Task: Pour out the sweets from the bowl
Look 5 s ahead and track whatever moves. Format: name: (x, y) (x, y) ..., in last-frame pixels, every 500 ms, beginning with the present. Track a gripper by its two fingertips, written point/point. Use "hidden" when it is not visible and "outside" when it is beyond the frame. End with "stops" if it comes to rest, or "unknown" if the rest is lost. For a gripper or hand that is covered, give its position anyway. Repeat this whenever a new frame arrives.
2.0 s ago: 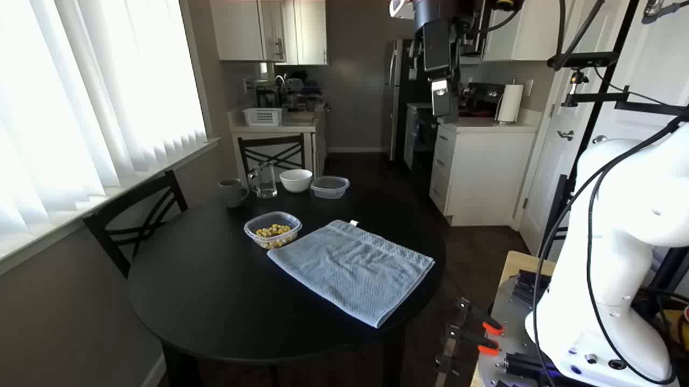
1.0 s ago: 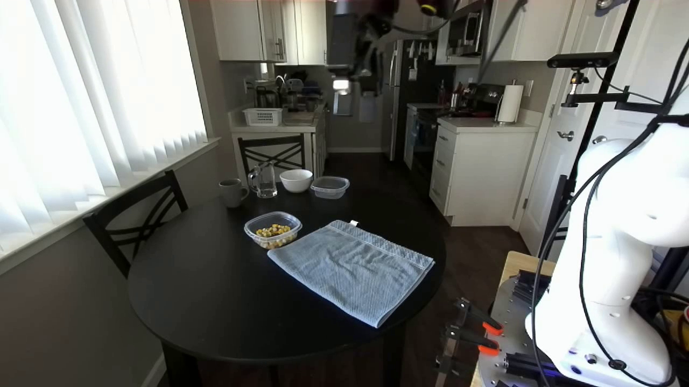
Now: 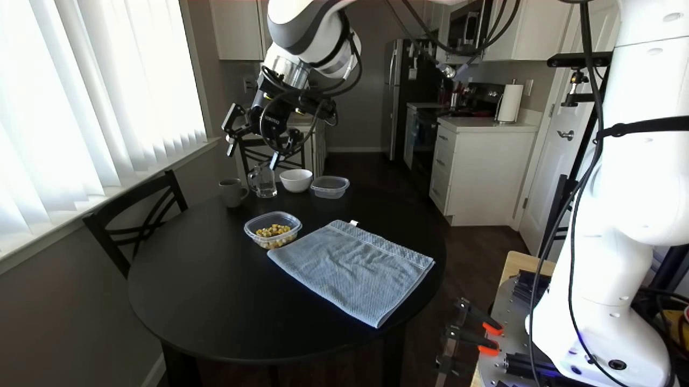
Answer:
gripper: (271, 168)/(232, 156) (267, 172)/(228, 159) (241, 204)/(207, 190) (253, 197)/(231, 181) (267, 209)/(253, 192) (272, 203)/(263, 185) (278, 204)/(268, 188) (284, 221)/(273, 207) (286, 224)/(275, 214) (291, 236)/(282, 226) (290, 240)/(282, 231)

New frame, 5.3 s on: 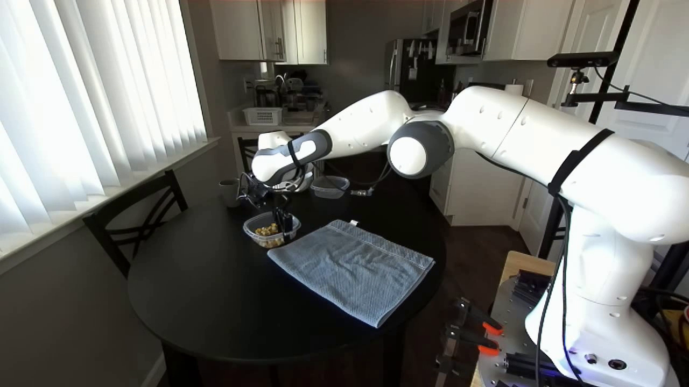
clear plastic bowl: (271, 229) (274, 225) (276, 222) (294, 216) (316, 214) (338, 219) (362, 219) (378, 213) (389, 206) (382, 209) (373, 213)
yellow sweets: (272, 233) (275, 231) (277, 228) (296, 222) (319, 221) (341, 225) (363, 228) (377, 224) (384, 225) (370, 239) (353, 254)
gripper: (287, 240)/(282, 234) (284, 237)/(282, 236) (280, 230)/(280, 229) (303, 222)/(302, 221) (324, 214)/(323, 213) (348, 220)/(347, 220) (372, 217)/(371, 218) (387, 207)/(387, 207) (396, 196)/(395, 196) (382, 200)/(381, 200) (376, 205)/(375, 205)

